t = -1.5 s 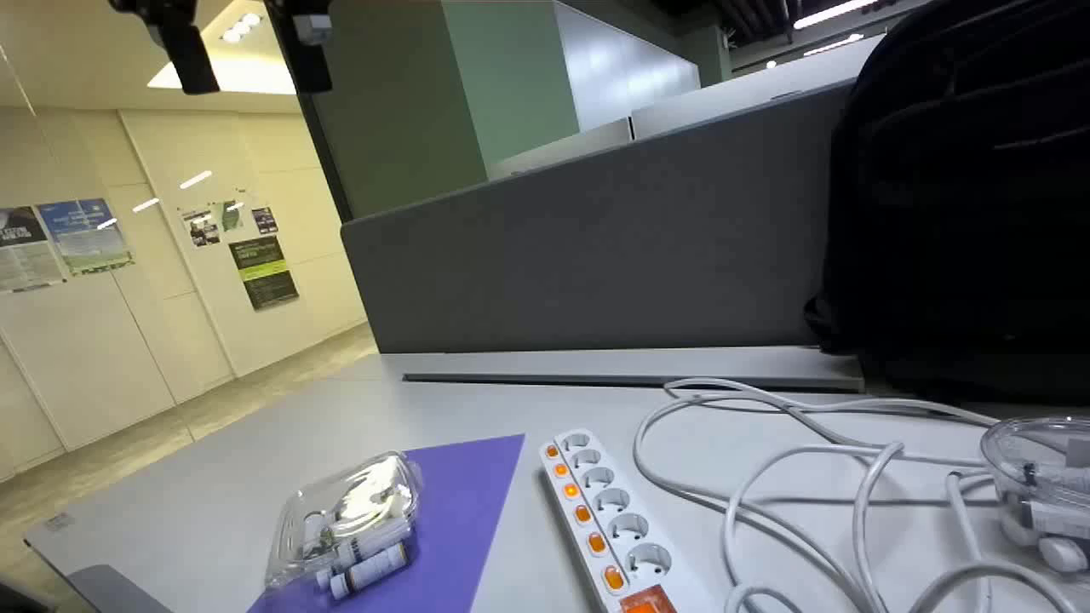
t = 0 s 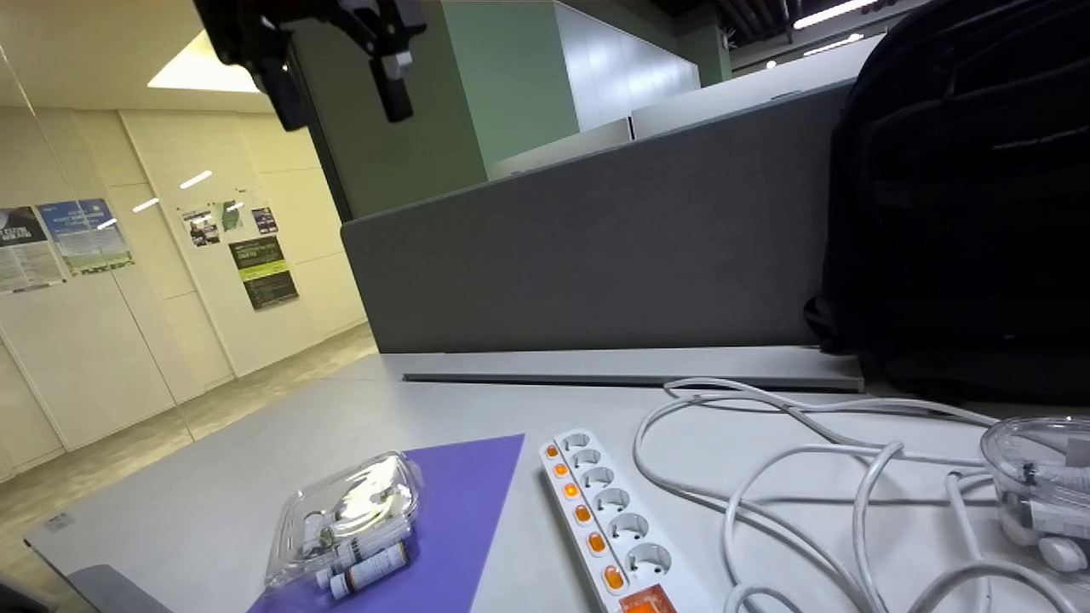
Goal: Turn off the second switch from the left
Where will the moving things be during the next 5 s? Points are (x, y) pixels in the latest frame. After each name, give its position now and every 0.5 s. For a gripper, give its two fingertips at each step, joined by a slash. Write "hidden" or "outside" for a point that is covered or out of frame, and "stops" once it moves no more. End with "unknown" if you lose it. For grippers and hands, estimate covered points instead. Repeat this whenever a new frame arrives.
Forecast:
gripper: (399, 114)/(303, 123) (472, 235)/(389, 249) (507, 337)/(465, 342) (524, 382)/(522, 382) (524, 402)/(523, 402) (527, 406)/(527, 406) (535, 427)/(535, 427) (558, 452)/(557, 452) (565, 476)/(564, 475) stops

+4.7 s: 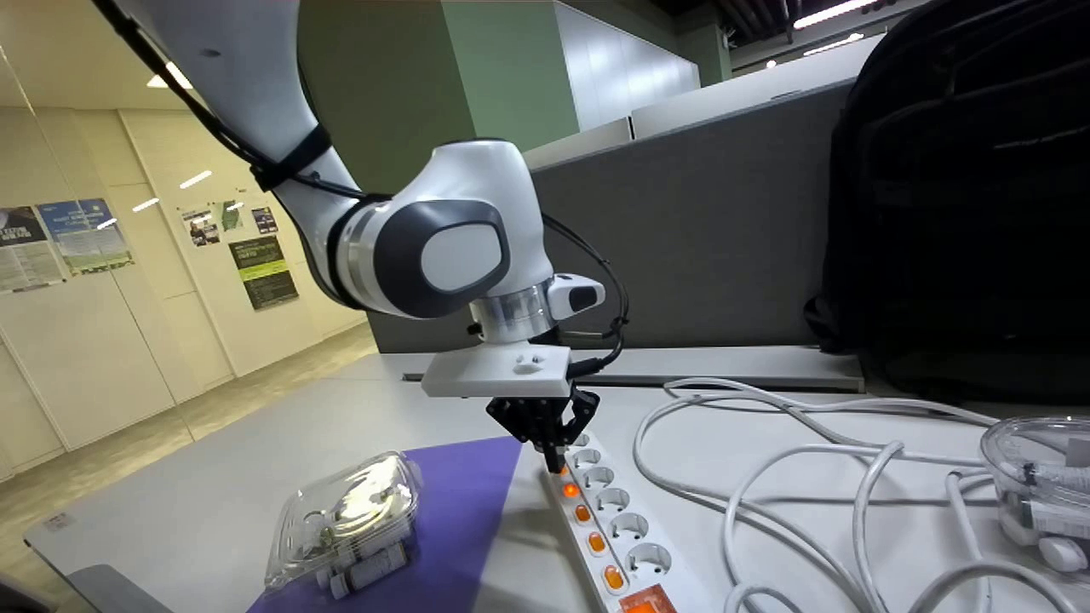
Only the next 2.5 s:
gripper: (559, 467)/(558, 467) (564, 468)/(564, 468) (564, 468)/(563, 468) (569, 470)/(568, 470) (553, 468)/(552, 468) (521, 407)/(519, 407)

